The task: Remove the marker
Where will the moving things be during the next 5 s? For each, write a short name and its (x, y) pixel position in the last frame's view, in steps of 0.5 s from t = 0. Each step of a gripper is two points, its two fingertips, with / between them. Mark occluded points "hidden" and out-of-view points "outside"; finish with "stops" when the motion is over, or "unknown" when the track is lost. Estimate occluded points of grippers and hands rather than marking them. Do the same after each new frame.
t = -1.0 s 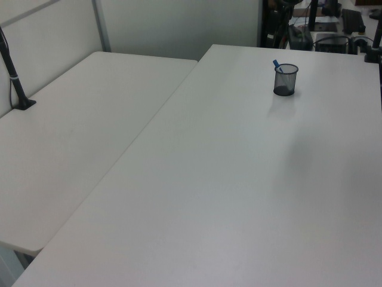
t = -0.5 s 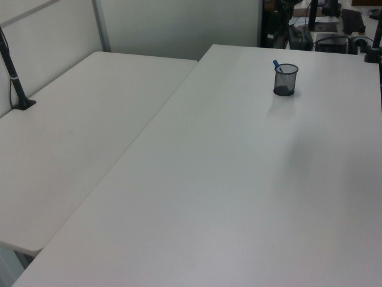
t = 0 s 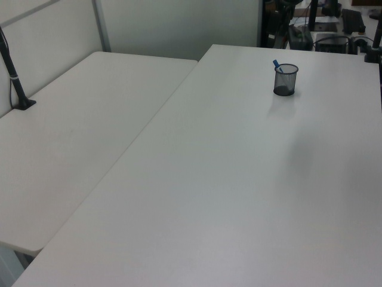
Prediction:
blue and white marker: (283, 76) (283, 76) (283, 76) (283, 76) (283, 76) (283, 76) (284, 72) (287, 63) (293, 55) (287, 90) (275, 111)
gripper: (281, 36)/(271, 45) (292, 32)/(289, 43) (296, 30)/(290, 43) (285, 41)/(278, 54) (276, 55)/(268, 68) (275, 62)/(271, 68) (273, 63)/(272, 65) (278, 36)/(276, 37) (282, 34)/(280, 35) (272, 81)/(270, 83) (260, 105)/(259, 107)

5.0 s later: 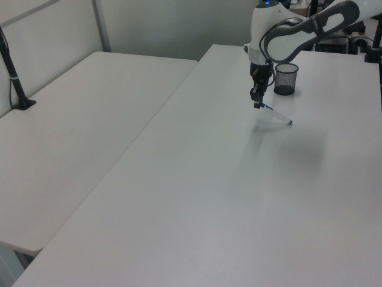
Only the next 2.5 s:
blue and white marker: (275, 112) (272, 118) (270, 121) stops
gripper: (259, 105)/(258, 108) (254, 111)/(252, 114) (257, 107)/(249, 118) (261, 82)/(252, 94) (283, 46)/(273, 56) (298, 39)/(288, 49)

